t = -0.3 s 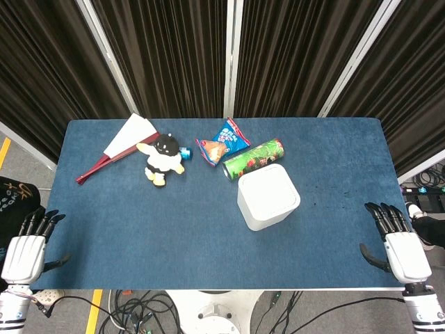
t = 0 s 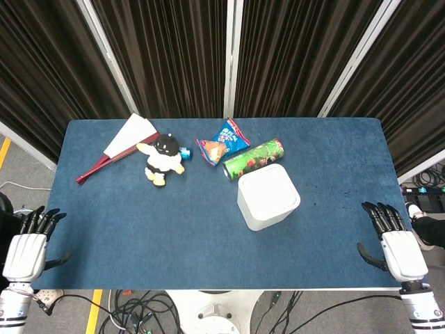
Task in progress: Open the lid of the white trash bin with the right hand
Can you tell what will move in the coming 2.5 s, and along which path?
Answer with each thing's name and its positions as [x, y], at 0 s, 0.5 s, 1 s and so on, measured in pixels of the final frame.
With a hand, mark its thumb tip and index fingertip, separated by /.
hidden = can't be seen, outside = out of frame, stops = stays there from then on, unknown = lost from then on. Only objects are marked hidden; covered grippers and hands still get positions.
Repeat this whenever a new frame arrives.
right robot hand: [358, 244]/[362, 204] [322, 231]/[314, 198] [292, 223]/[277, 197] [287, 217]/[276, 187] [318, 218]/[314, 179] [364, 244]/[369, 204]

